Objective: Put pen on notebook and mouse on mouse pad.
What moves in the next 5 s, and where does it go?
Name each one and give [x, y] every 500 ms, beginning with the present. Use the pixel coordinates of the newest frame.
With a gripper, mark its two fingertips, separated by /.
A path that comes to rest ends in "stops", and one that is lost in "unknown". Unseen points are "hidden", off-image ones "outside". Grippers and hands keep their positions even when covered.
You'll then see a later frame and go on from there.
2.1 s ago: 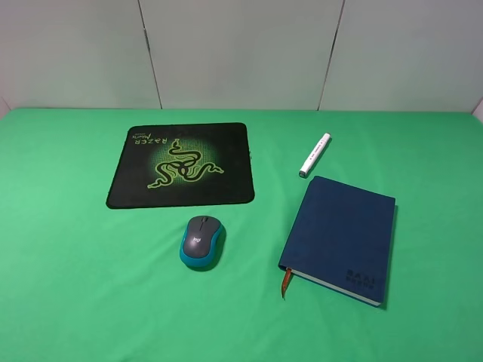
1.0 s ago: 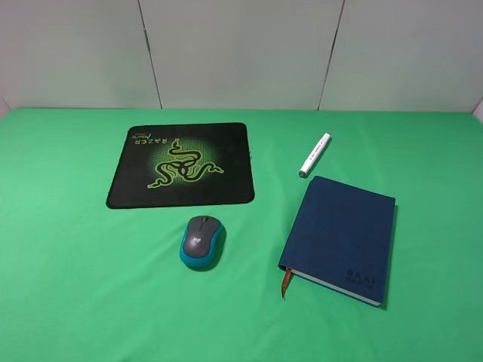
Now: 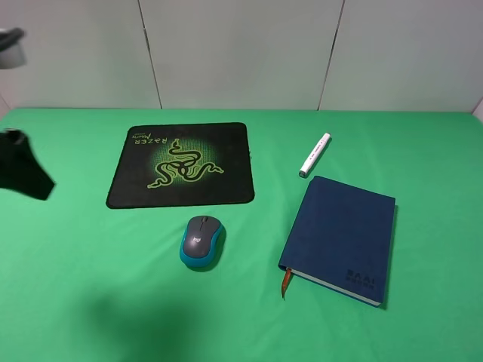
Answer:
gray and teal mouse: [202, 241] [202, 241] [202, 241] [202, 241] [201, 241] [200, 241] [199, 235] [191, 211] [162, 161] [162, 137] [168, 146]
left gripper: [0, 187]/[50, 193] [83, 207]/[144, 218] [140, 239]/[199, 250] [170, 241]/[230, 251] [175, 247]/[228, 255] [180, 249]/[220, 254] [180, 242]/[218, 248] [172, 218]/[211, 225] [143, 163]/[181, 170] [144, 140]/[179, 145] [152, 149]/[185, 153]

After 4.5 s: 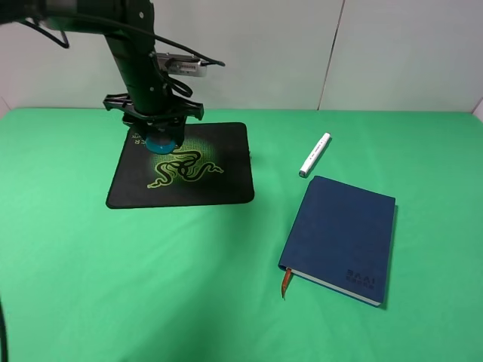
gray and teal mouse: [163, 137] [169, 146] [172, 153] [172, 156] stops
left gripper: [146, 140]/[180, 145] [153, 149]/[185, 154] [157, 155]/[190, 159] [153, 154]/[197, 158] [147, 143]/[199, 148] [122, 120]/[182, 126] [85, 93]/[155, 100] [42, 85]/[112, 92] [0, 117]/[48, 120] outside outside

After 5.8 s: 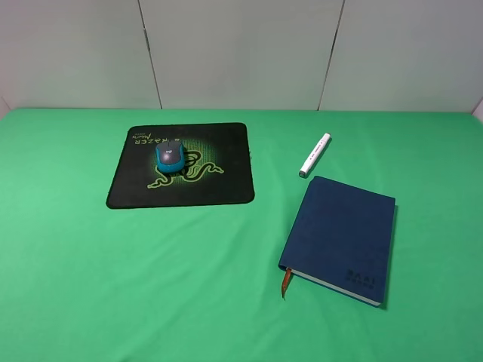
right gripper: outside outside outside outside outside [439, 38]/[481, 26] [355, 69]/[410, 56] [313, 101]/[365, 92] [299, 139]/[346, 132] [298, 153]/[343, 148] [301, 159]/[344, 154]

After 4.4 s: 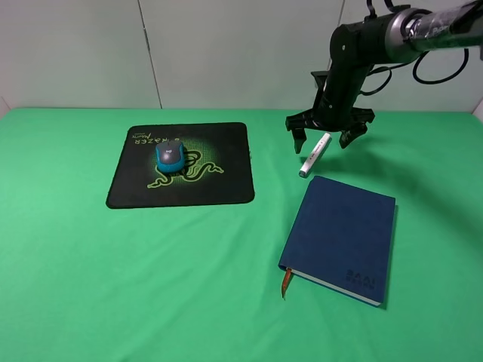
white marker pen: [315, 155] [315, 155] [318, 156] [321, 157] [322, 139] [334, 119] [352, 155] [361, 190] [343, 217] [349, 228] [357, 228]
right gripper: [297, 152]/[343, 147] [300, 158]/[344, 154] [307, 162]/[338, 158] [315, 161]/[327, 159] [318, 143]/[329, 141] [329, 124]/[342, 122] [346, 158]/[360, 156] [354, 191]/[370, 190] [336, 220]/[351, 218] [336, 232]/[359, 230] [317, 231]/[373, 228]

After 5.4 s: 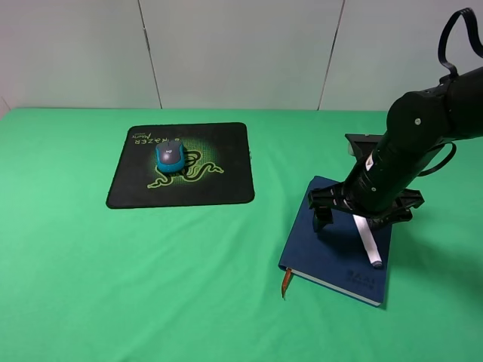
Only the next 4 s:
right gripper: [316, 231]/[374, 228] [324, 236]/[382, 231] [376, 242]/[415, 236] [427, 247]/[449, 242] [478, 253]/[481, 247] outside outside outside outside

